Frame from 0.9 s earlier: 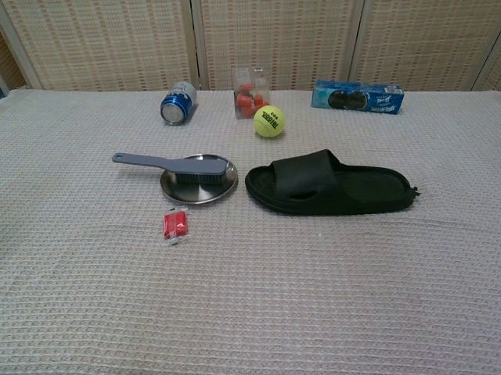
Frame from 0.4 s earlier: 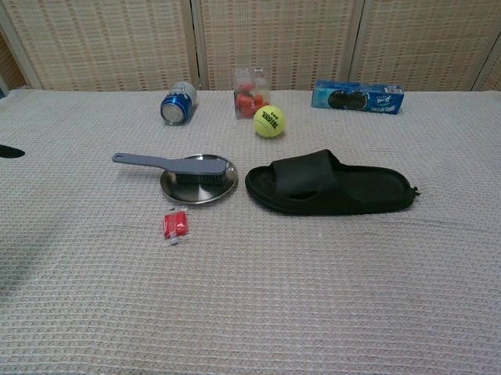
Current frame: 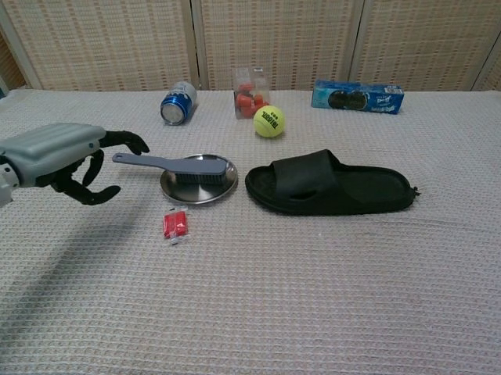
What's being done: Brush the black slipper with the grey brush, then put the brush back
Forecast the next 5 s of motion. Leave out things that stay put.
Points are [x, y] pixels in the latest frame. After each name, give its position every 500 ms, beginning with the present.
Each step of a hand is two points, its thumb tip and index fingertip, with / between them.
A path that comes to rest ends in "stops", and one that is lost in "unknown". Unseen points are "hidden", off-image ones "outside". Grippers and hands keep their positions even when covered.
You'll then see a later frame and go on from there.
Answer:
grey brush: [174, 166] [174, 166] [174, 166] [174, 166] [172, 165] [172, 160] [177, 152] [184, 151] [206, 155] [238, 162] [246, 163]
left robot hand: [119, 188]/[147, 151] [166, 172]/[187, 141] [169, 186]/[200, 151] [168, 188]/[193, 158] [171, 180]/[191, 157] [175, 171]/[190, 151] [180, 162]/[195, 141] [187, 160]/[202, 141] [209, 165]/[223, 146] [237, 173]/[252, 151] [244, 174]/[259, 152]
right robot hand: outside outside outside outside outside outside [467, 208]/[417, 164] [423, 211]/[373, 182] [416, 217]/[366, 188] stops

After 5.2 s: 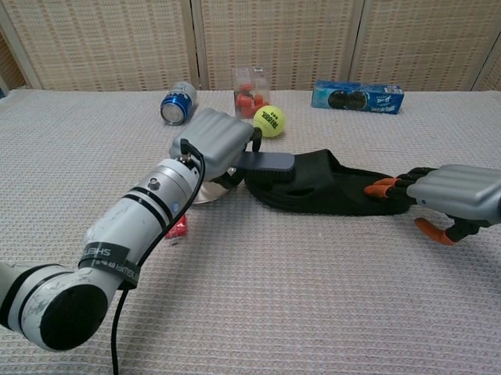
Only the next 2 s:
grey brush: [242, 162] [250, 162] [246, 161] [222, 160] [193, 165]
left robot hand: [241, 173]/[255, 152] [248, 175]/[263, 152] [245, 172]/[259, 151] [224, 170]/[237, 150] [195, 175]/[209, 157]
right robot hand: [416, 220]/[366, 191] [418, 221]/[366, 191] [420, 220]/[367, 191] [424, 203]/[372, 157] [448, 166]/[394, 97]

